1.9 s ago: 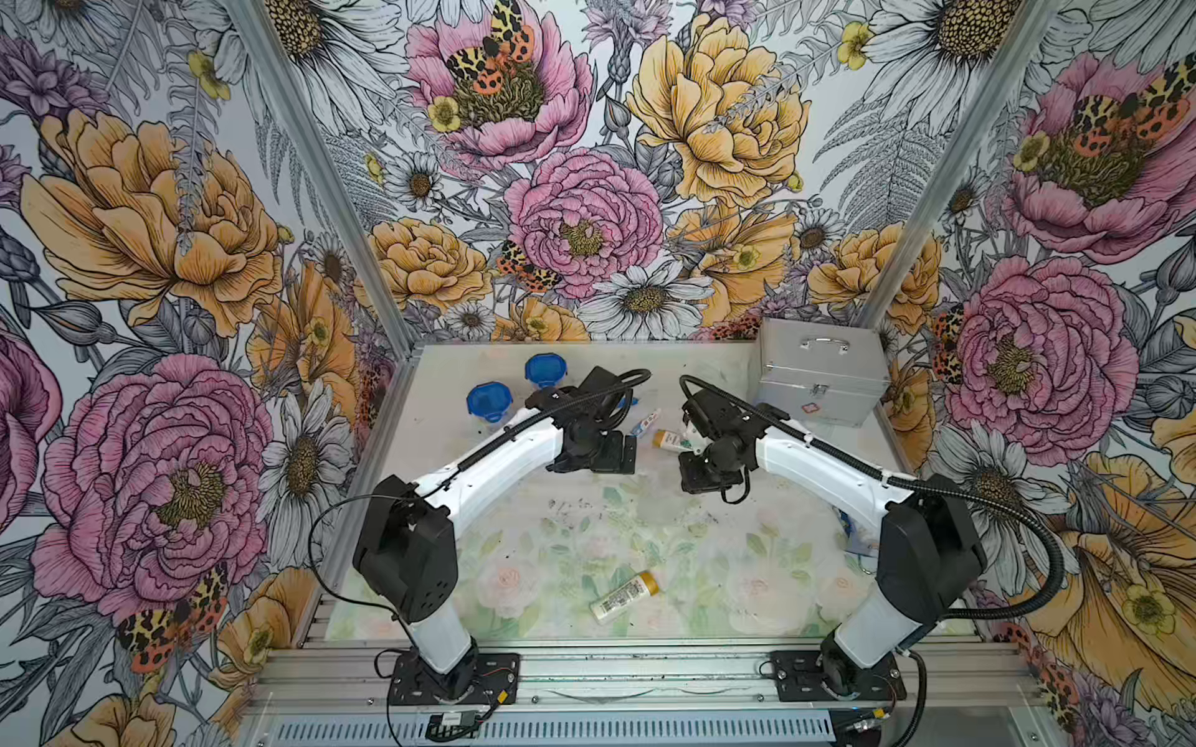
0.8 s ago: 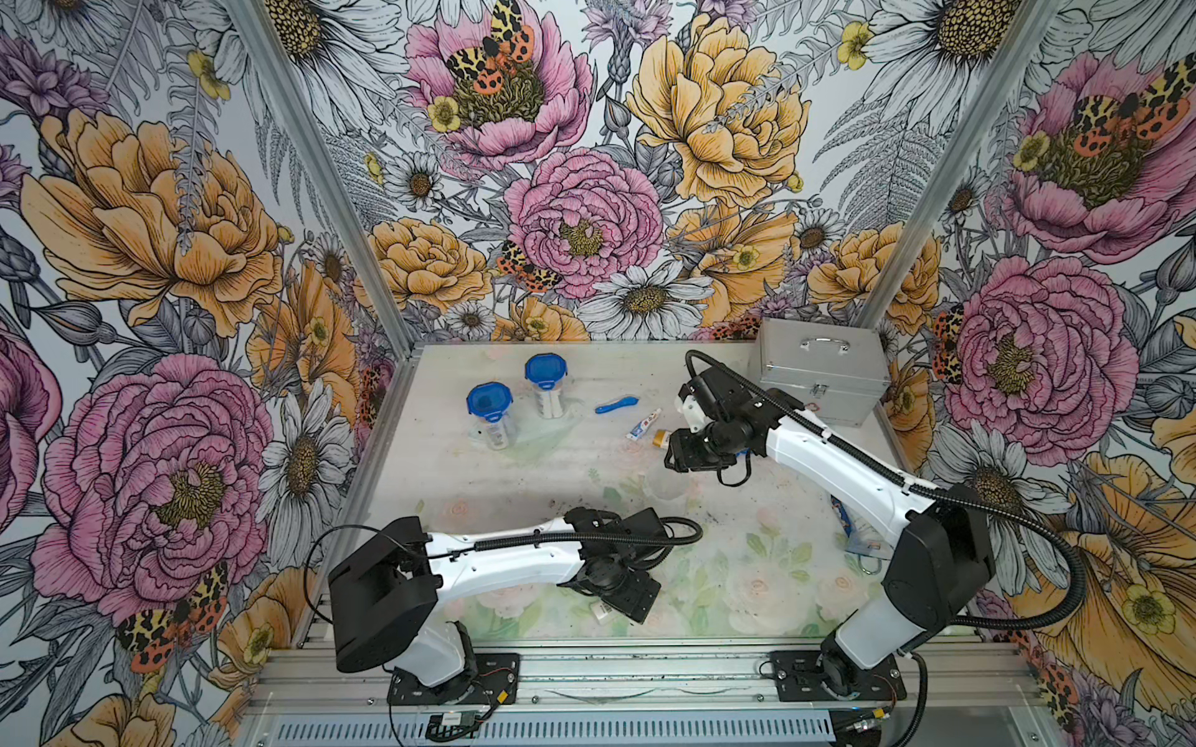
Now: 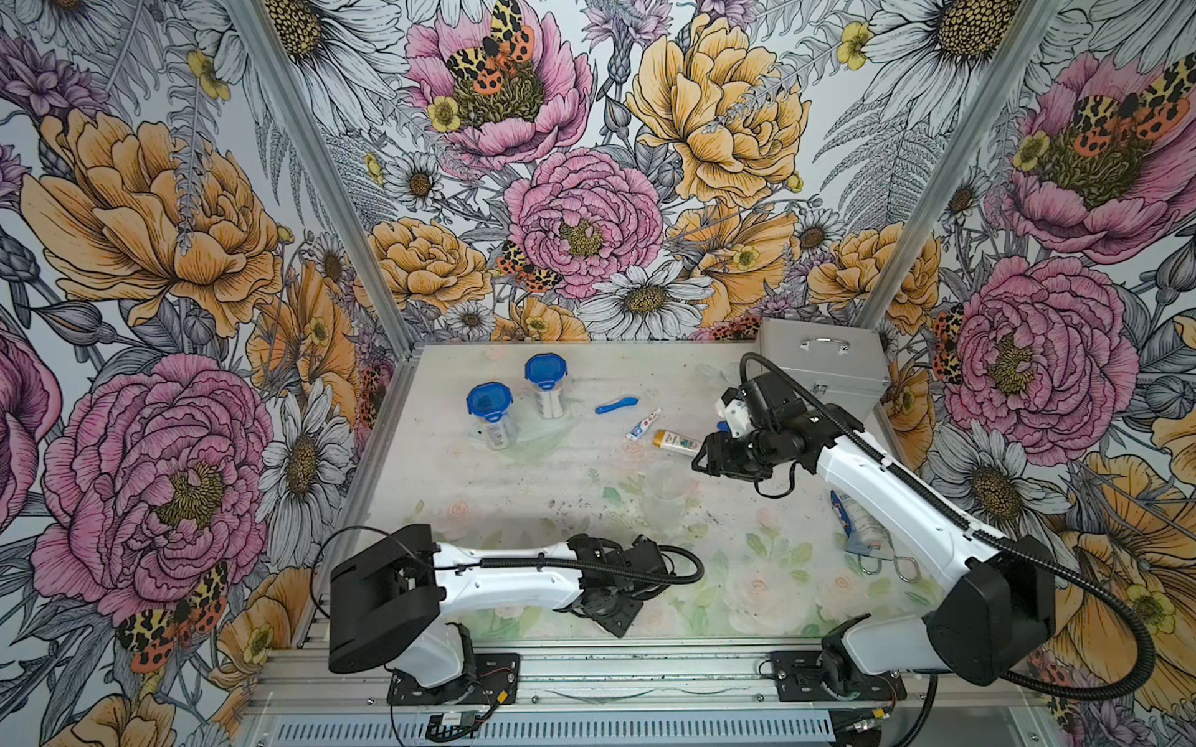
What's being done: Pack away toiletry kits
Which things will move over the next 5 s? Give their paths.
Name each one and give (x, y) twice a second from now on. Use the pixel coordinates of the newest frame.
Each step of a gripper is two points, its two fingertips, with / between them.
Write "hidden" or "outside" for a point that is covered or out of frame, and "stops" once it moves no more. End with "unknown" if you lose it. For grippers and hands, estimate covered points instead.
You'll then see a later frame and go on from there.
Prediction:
white bottle with orange cap: hidden (634, 504) (639, 474) (655, 476) (672, 465) (667, 482) stops
robot's left gripper: (610, 607)/(618, 613) (617, 528)/(627, 533) (622, 508)/(633, 513) (565, 495)/(609, 502) (561, 493)/(605, 496) (562, 481)/(606, 483) (562, 481)/(607, 482) (561, 481)/(605, 481) (564, 484)/(612, 482) (563, 474)/(611, 469) (562, 474)/(610, 468)
robot's right gripper: (694, 466)/(719, 470) (650, 490)/(671, 488) (625, 481)/(628, 481) (656, 449)/(664, 447) (669, 442)/(678, 440) (663, 472)/(671, 468) (653, 478)/(666, 471) (650, 437)/(674, 429) (675, 435)/(701, 427) (677, 445)/(700, 434) (681, 458)/(696, 450)

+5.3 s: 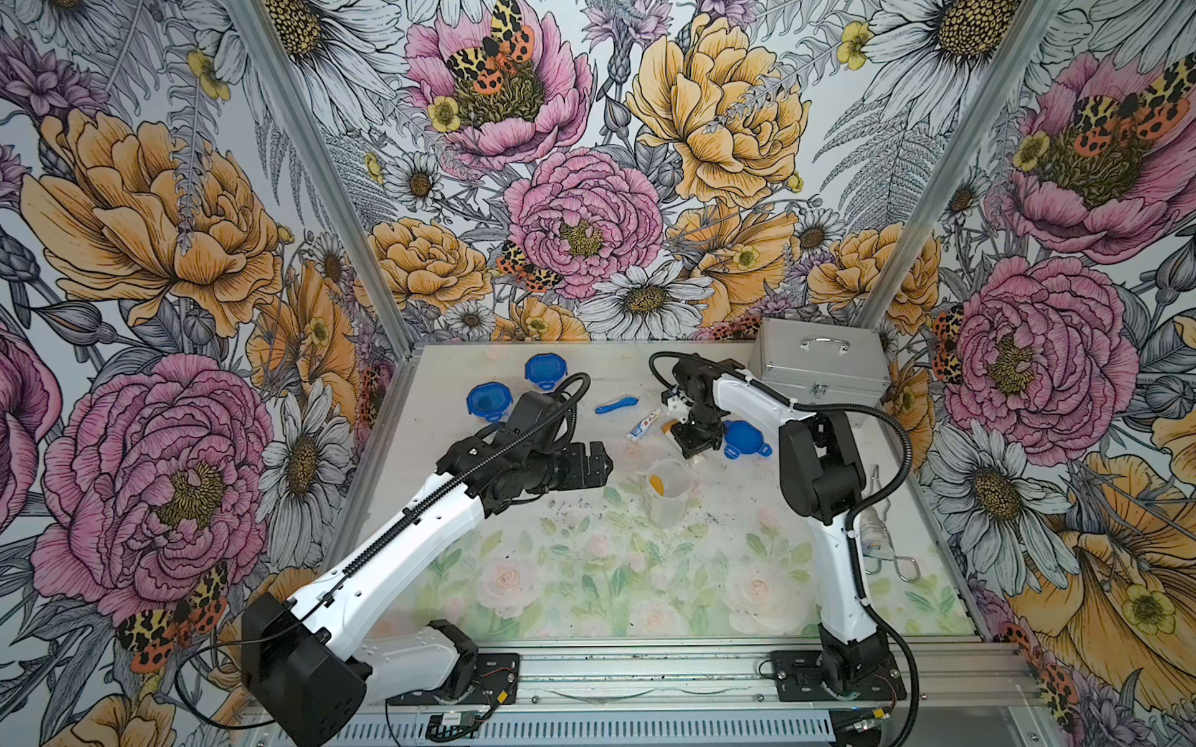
white bottle with orange cap: (684, 439) (677, 424) (664, 437) (669, 456) (676, 470) (672, 471) (671, 482) hidden (669, 478) stops
robot's left gripper: (563, 472)/(610, 466) (593, 440)/(636, 427) (638, 430)/(669, 418) (662, 432)/(670, 429) (676, 438)/(687, 438) (677, 441)/(688, 443) (676, 454)/(687, 459) (676, 465)/(697, 475) (657, 430)/(686, 438) (636, 412)/(661, 414) (631, 427)/(654, 434)
robot's right gripper: (687, 455)/(692, 453) (683, 442)/(689, 439) (667, 464)/(672, 460) (665, 465)/(673, 458) (713, 453)/(746, 445) (720, 448)/(757, 447) (717, 447)/(759, 448) (716, 444)/(759, 445) (714, 436)/(758, 438) (712, 435)/(755, 442) (705, 441)/(747, 452)

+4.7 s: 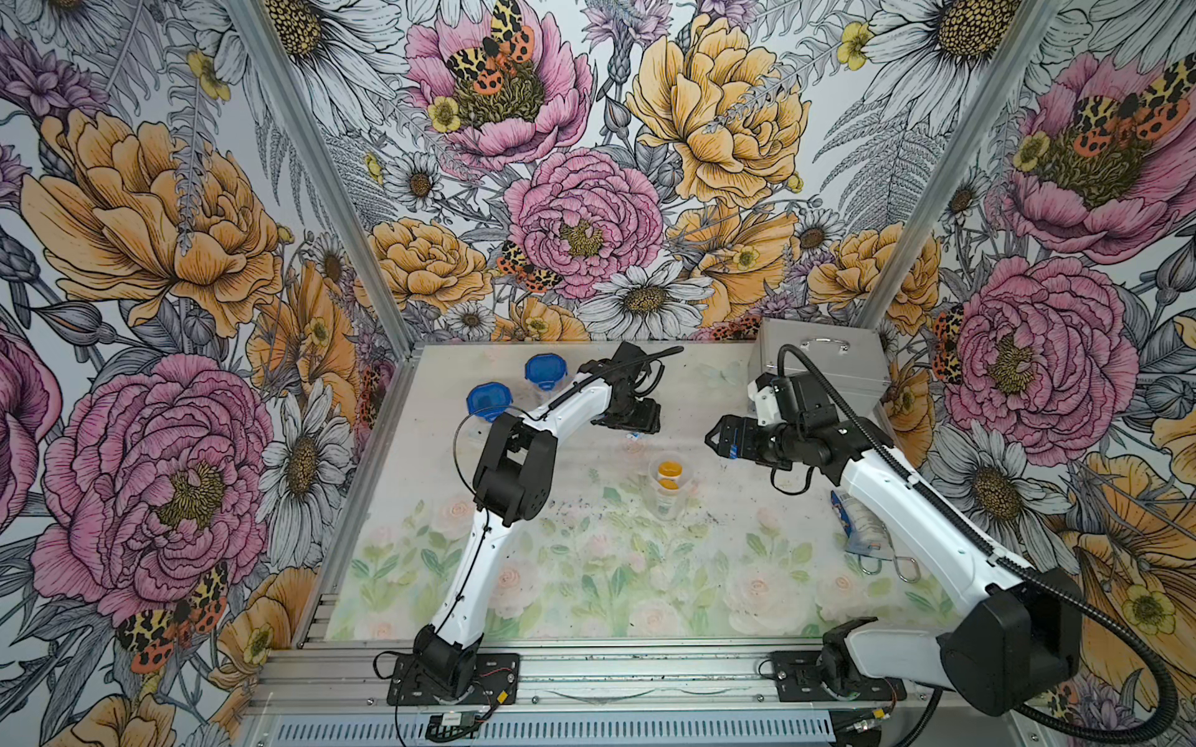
small toothpaste tube: (643, 431) hidden (641, 437) (641, 416) (653, 445) (664, 458) (675, 463) (686, 468) (686, 472) (679, 479) (675, 484)
robot's left gripper: (634, 425)/(659, 429) (636, 429)/(651, 435) (645, 434)/(646, 435) (640, 414)/(641, 414) (653, 455)/(654, 455) (653, 458)/(654, 459) (613, 452)/(637, 460) (609, 441)/(634, 446) (611, 434)/(637, 439) (615, 425)/(642, 429) (610, 409)/(643, 412)
robot's right gripper: (707, 439)/(749, 449) (705, 441)/(747, 452) (706, 441)/(747, 454) (694, 442)/(730, 454) (648, 431)/(665, 436) (650, 432)/(653, 433) (674, 439)/(678, 439) (680, 440)/(684, 438) (675, 438)/(679, 437) (669, 443)/(676, 441) (667, 444)/(690, 437)

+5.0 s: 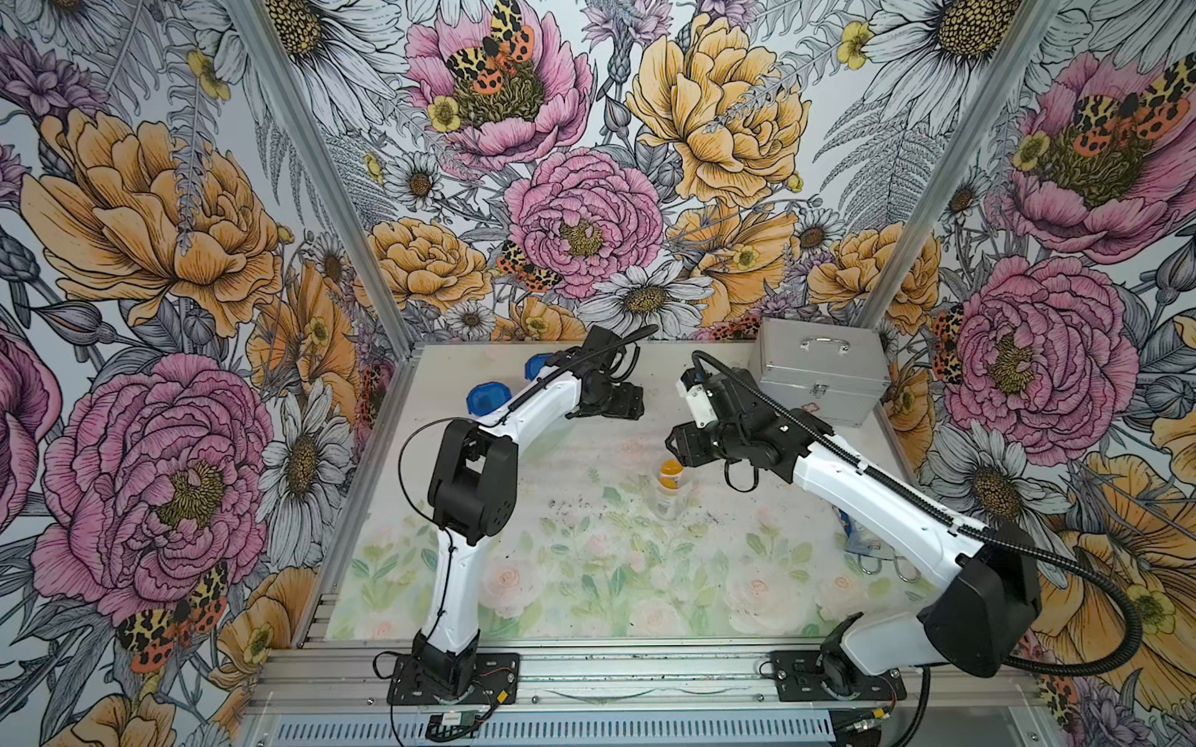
blue travel toothbrush: hidden (617, 403) (615, 409) hidden hidden (658, 402) (675, 421) (686, 437) (682, 444) (679, 453) (678, 460)
robot's left gripper: (610, 409)/(643, 412) (610, 397)/(642, 404) (610, 407)/(630, 412) (623, 418)/(634, 422) (633, 429)/(640, 431) (643, 415)/(651, 418) (675, 440)/(683, 444) (672, 449)/(680, 453) (670, 451)/(679, 456) (587, 453)/(621, 455) (580, 451)/(624, 451)
robot's right gripper: (667, 444)/(690, 437) (681, 456)/(711, 452) (698, 453)/(729, 453) (712, 450)/(743, 453) (718, 450)/(750, 454) (714, 448)/(745, 455) (689, 425)/(710, 434) (681, 420)/(694, 428) (673, 421)/(676, 423) (663, 429)/(669, 428) (667, 438)/(674, 436)

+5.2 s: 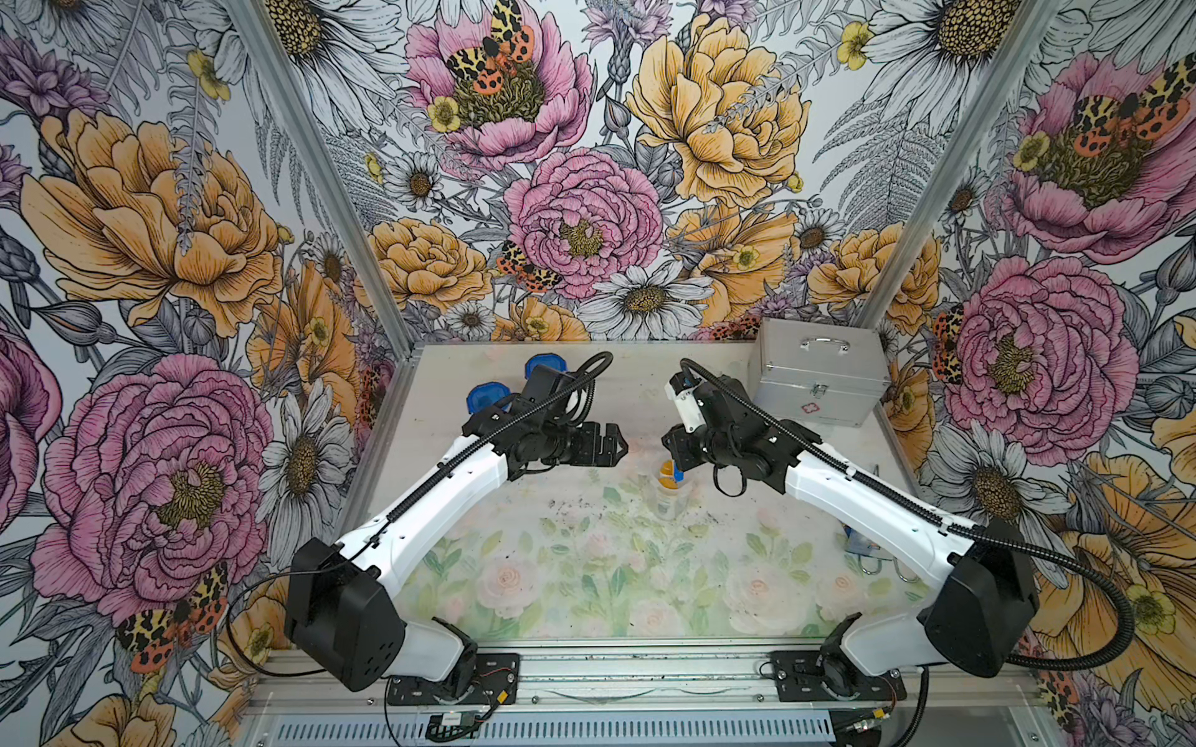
white bottle with orange cap: (667, 489) (667, 489) (667, 488) (667, 488) (655, 481) (637, 472) (633, 475) (632, 480) (632, 485) (636, 493) (639, 500)
white bottle with orange cap: (669, 478) (669, 478) (669, 477) (669, 476) (657, 471) (641, 464) (638, 467) (638, 472) (639, 477) (642, 487) (645, 495)
small toothpaste tube: (675, 484) (675, 484) (675, 484) (675, 484) (662, 479) (643, 470) (639, 473) (639, 478) (639, 483) (642, 491) (645, 499)
blue travel toothbrush: (678, 463) (678, 465) (675, 458) (672, 451) hidden hidden hidden hidden (544, 431) (544, 431) hidden
clear plastic cup: (669, 486) (669, 486) (669, 486) (669, 486) (657, 477) (641, 469) (637, 471) (636, 476) (635, 481) (640, 491) (643, 499)
robot's left gripper: (582, 450)/(627, 450) (585, 444)/(629, 444) (589, 435)/(633, 434) (593, 437)/(637, 436) (594, 437)/(638, 437) (588, 439)/(630, 436) (591, 428)/(622, 423) (615, 431)/(628, 429) (618, 447)/(625, 445) (621, 455)/(628, 454) (618, 472)/(626, 472)
robot's right gripper: (665, 439)/(672, 437) (665, 439)/(672, 437) (666, 450)/(676, 447) (666, 450)/(677, 446) (670, 447)/(672, 446) (666, 451)/(681, 446) (669, 469)/(691, 465) (692, 479)/(716, 478) stops

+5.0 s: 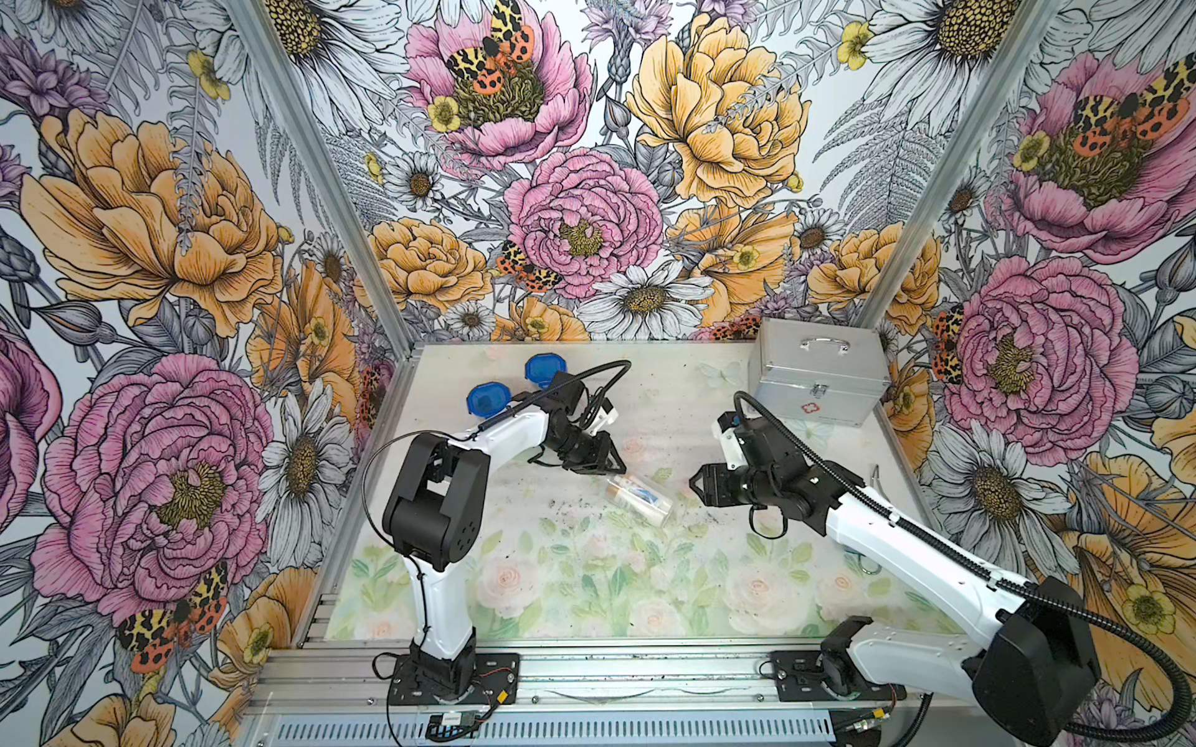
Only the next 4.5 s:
robot's left gripper: (618, 472)/(626, 472) (625, 478)/(629, 478) (627, 478)/(631, 478) (620, 456)/(625, 457) (640, 457)/(645, 460) (644, 468)/(654, 475) (648, 477)/(668, 490) (660, 488)/(681, 500) (590, 443)/(631, 447) (538, 433)/(582, 439)
robot's right gripper: (691, 483)/(716, 481) (691, 483)/(716, 481) (691, 483)/(716, 481) (702, 474)/(728, 472) (717, 464)/(743, 464) (731, 457)/(758, 458) stops

